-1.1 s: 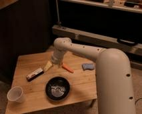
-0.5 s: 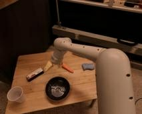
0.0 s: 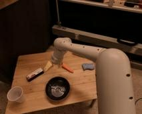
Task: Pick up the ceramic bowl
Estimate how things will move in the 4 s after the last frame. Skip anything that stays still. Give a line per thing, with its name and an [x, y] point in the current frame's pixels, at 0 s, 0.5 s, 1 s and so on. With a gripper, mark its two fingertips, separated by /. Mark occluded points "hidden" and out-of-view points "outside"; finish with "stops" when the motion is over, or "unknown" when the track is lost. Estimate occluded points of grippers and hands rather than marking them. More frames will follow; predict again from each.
robot's right gripper: [57, 67]/[45, 72] [57, 67]/[45, 72] [57, 67]/[45, 72] [65, 71]/[53, 75] [71, 79]/[62, 82] [68, 81]/[59, 84] [71, 84]/[62, 87] [70, 87]/[61, 89] [65, 87]/[63, 88]

